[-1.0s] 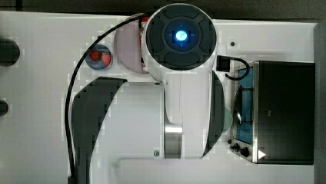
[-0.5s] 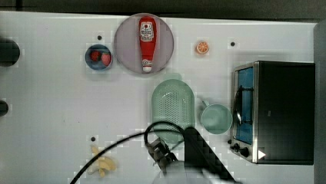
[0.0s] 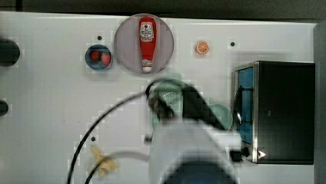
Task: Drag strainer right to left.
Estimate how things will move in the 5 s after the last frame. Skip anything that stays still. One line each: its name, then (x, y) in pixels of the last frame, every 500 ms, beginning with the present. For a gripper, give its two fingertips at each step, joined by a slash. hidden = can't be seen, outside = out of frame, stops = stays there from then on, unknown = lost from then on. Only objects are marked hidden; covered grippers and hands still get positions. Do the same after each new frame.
green oval strainer: (173, 111) (173, 111) (173, 111) (171, 110) (163, 110) (151, 111) (135, 112) (116, 109) (99, 106) (87, 105) (79, 103)
gripper: (183, 137)/(161, 106) (177, 120)/(164, 98) (171, 117)/(166, 96) (156, 116)/(154, 96) (149, 121)/(148, 100) (131, 117)/(131, 96) (117, 122)/(117, 101) (99, 116)/(100, 96) (82, 114)/(83, 94) (72, 115)/(73, 94) (65, 112)/(67, 91)

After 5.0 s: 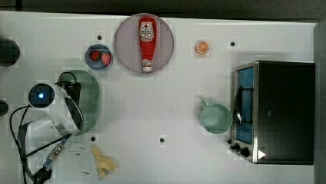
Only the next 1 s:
green oval strainer: (78, 103) (70, 103) (69, 104)
gripper: (64, 112)/(67, 91) (59, 116)/(60, 96) (49, 129)/(45, 106)

